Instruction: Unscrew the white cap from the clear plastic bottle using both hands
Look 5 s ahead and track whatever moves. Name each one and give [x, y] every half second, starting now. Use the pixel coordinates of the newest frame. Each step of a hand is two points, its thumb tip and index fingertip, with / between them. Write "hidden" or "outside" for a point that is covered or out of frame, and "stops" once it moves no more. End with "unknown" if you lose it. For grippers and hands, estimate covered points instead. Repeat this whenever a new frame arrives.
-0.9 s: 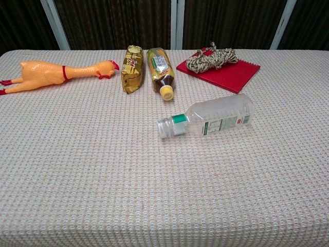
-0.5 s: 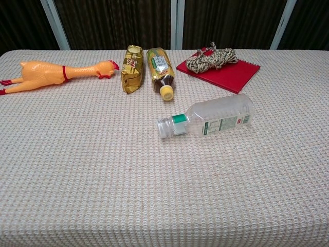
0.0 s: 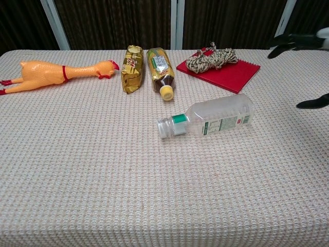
clear plastic bottle: [208, 117] [208, 117] [208, 118] [202, 80] [186, 58] [176, 54] [171, 55] [169, 55] [167, 56] stops
white bottle cap: [162, 129] [162, 129] [163, 129] [153, 61] [133, 22] [119, 14] [114, 17] [111, 16] [108, 17] [107, 20] [105, 20]
left robot hand: outside outside outside outside [76, 34]/[90, 0] [93, 32]/[104, 0] [105, 24]/[114, 0] [104, 28]/[112, 0] [103, 24]/[111, 0] [103, 24]/[109, 0] [99, 28]/[108, 0]
right robot hand: [297, 106]/[268, 58] [229, 127]/[207, 95] [221, 122]/[207, 103] [217, 90]/[207, 67] [203, 72]/[194, 47] [193, 69]/[184, 43] [189, 72]/[179, 45] [188, 72]/[178, 45] [186, 73]/[176, 45] stops

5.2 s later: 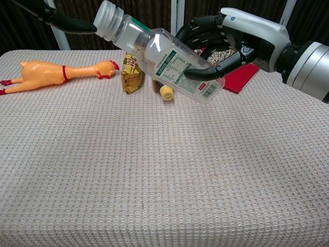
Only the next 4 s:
clear plastic bottle: [165, 57] [161, 60] [167, 54] [167, 52] [165, 51] [169, 52] [188, 54] [224, 63] [213, 94]
white bottle cap: [105, 19] [100, 23] [106, 14] [105, 12] [103, 12] [101, 11] [83, 22] [62, 104] [72, 136]
left robot hand: [97, 29]/[107, 0] [99, 21]/[104, 2] [89, 32]/[100, 0] [92, 27]/[104, 0] [95, 25]/[106, 0] [93, 22]/[104, 0] [75, 32]/[88, 16] [53, 104]/[68, 84] [35, 94]/[52, 55]
right robot hand: [185, 74]/[174, 45] [181, 76]/[171, 48] [187, 71]/[176, 43] [187, 70]/[177, 41] [186, 70]/[175, 41] [189, 70]/[179, 41] [207, 69]/[197, 41] [241, 73]/[228, 48] [229, 101]/[212, 75]

